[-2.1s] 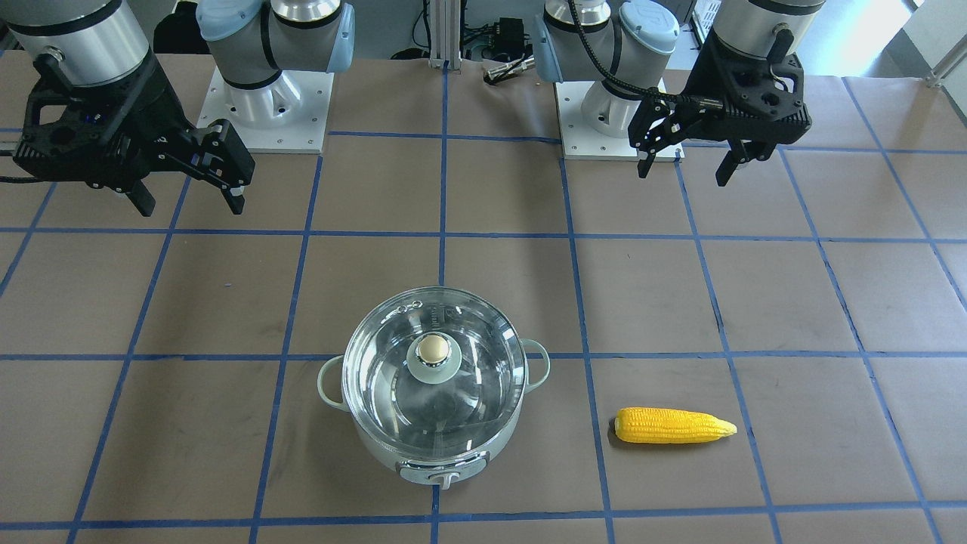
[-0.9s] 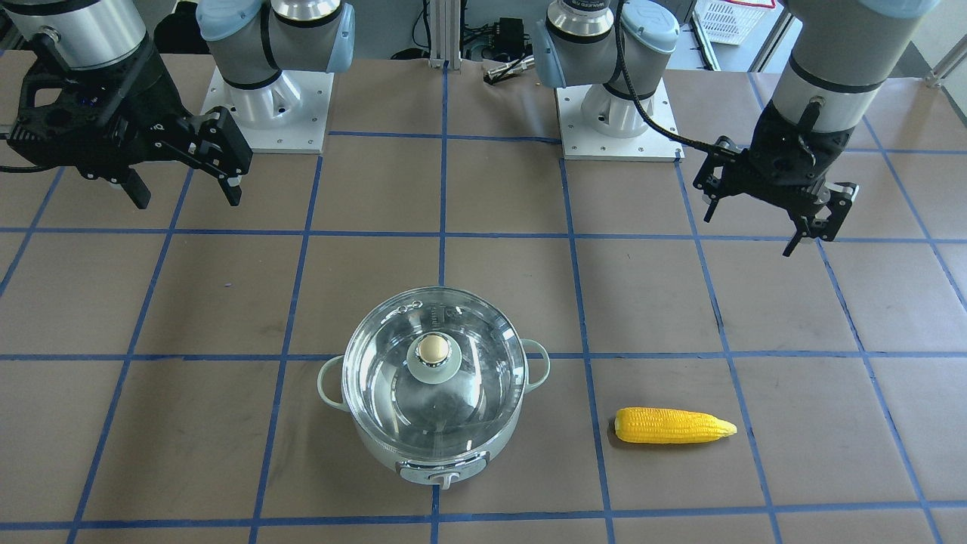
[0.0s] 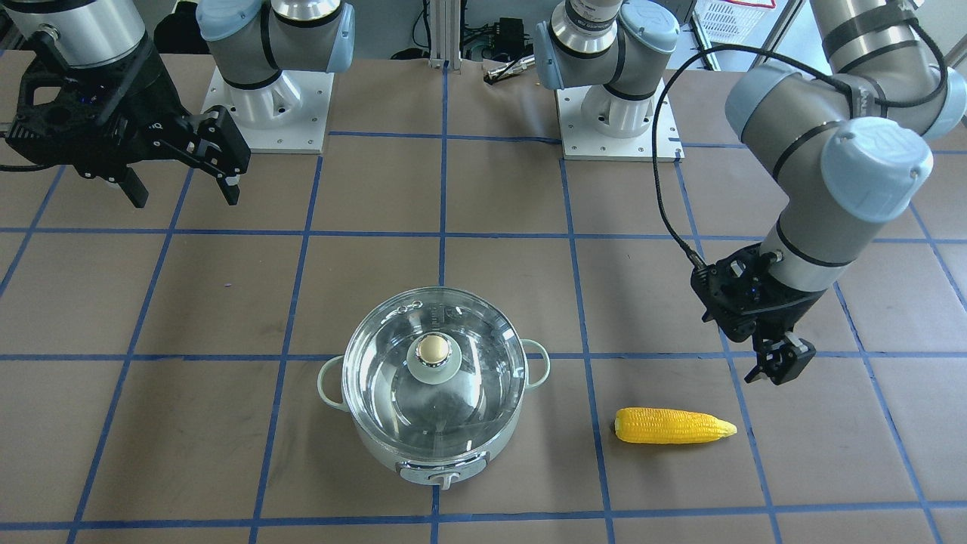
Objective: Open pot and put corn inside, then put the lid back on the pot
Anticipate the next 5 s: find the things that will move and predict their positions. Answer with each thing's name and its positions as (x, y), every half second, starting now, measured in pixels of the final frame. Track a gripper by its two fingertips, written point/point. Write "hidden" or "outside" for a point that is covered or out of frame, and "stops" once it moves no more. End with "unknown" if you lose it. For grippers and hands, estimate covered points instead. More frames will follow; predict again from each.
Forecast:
glass pot lid: (434, 364) (434, 364) (434, 364) (434, 364) (434, 364) (434, 364) (433, 364) (433, 363) (422, 351) (317, 262) (232, 197)
yellow corn cob: (672, 426) (672, 426) (672, 426) (672, 426) (673, 426) (683, 423) (695, 405) (708, 377) (708, 360) (644, 345) (563, 342)
robot's left gripper: (749, 377)/(709, 323) (729, 412)/(700, 356) (707, 438)/(682, 382) (695, 446)/(672, 391) (688, 449)/(666, 395) (691, 441)/(676, 403) (720, 417)/(709, 392) (738, 382)/(728, 360) (728, 370)/(718, 348) (676, 362)/(668, 339) (581, 355)/(575, 332)
robot's right gripper: (232, 201)/(146, 202) (235, 205)/(151, 205) (239, 242)/(156, 240) (371, 336)/(295, 335) (471, 351)/(402, 345) (472, 357)/(403, 353) (467, 362)/(402, 357) (449, 364)/(414, 361) (439, 343)/(401, 341) (352, 228)/(309, 226) (231, 177)/(187, 174)

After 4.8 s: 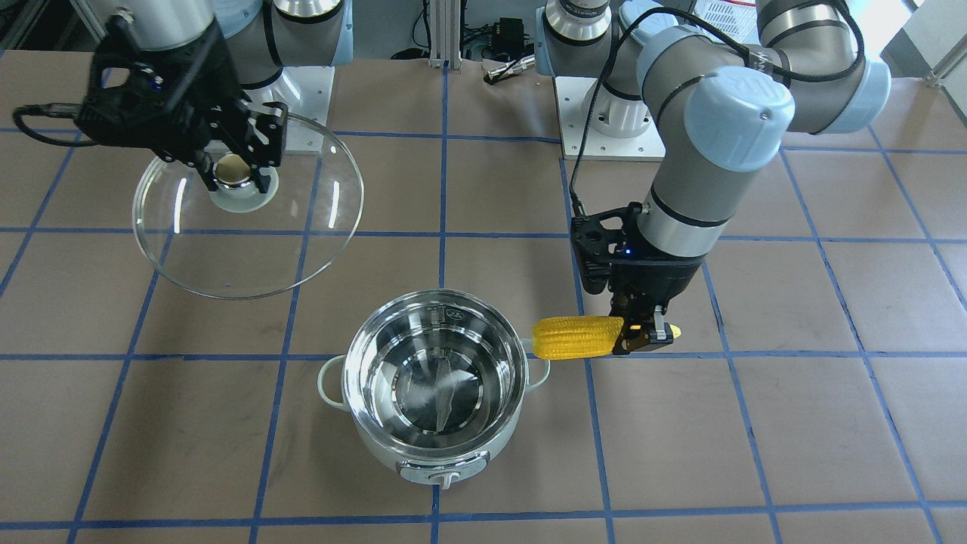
glass pot lid: (248, 204) (208, 186) (206, 189) (205, 190) (205, 190) (210, 195) (264, 258) (346, 315) (413, 351) (424, 357) (434, 362)
yellow corn cob: (601, 335) (507, 352) (459, 367) (436, 378) (436, 387) (435, 396) stops
robot's left gripper: (619, 353)/(612, 330) (525, 370)/(520, 347) (454, 386)/(452, 363) (458, 394)/(455, 373) (462, 401)/(454, 361) (476, 377)/(461, 325) (581, 316)/(539, 263) (742, 300)/(668, 259) (796, 280)/(714, 266) (787, 269)/(710, 273) (777, 247)/(705, 257)
robot's right gripper: (264, 190)/(220, 187) (222, 171)/(177, 168) (219, 172)/(174, 169) (218, 174)/(173, 170) (218, 173)/(173, 170) (218, 175)/(173, 172) (242, 231)/(195, 229) (381, 297)/(339, 297) (433, 339)/(394, 339) (445, 352)/(407, 352) (449, 353)/(413, 353)

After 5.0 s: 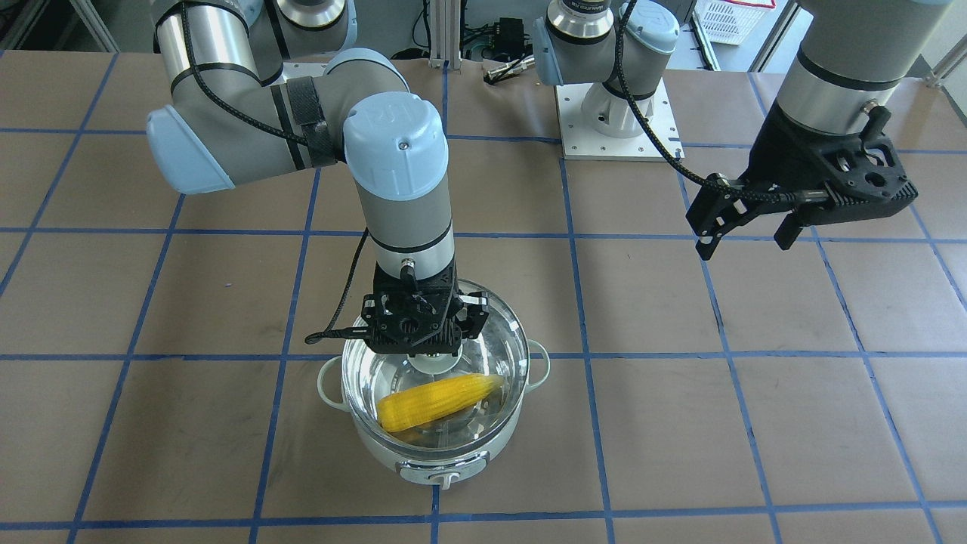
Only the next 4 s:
robot's right gripper: (450, 353)/(413, 353) (453, 354)/(417, 354) (453, 355)/(418, 355) (449, 357)/(413, 357) (446, 362)/(410, 363) (448, 365)/(413, 366) (456, 359)/(388, 363) (368, 301)/(292, 296) (277, 186)/(195, 180)

